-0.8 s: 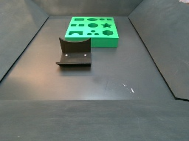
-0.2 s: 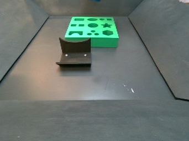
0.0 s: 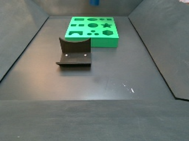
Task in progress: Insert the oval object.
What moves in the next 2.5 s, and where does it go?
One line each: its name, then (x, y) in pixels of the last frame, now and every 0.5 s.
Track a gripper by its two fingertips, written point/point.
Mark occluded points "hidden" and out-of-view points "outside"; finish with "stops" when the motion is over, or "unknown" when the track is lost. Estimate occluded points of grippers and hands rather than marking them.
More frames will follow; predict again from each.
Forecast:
blue oval peg: (95, 1) (94, 6) (91, 9) (91, 10) stops
robot gripper: outside (87, 4)/(100, 5) (84, 7)/(97, 8) (85, 8)/(97, 8) stops

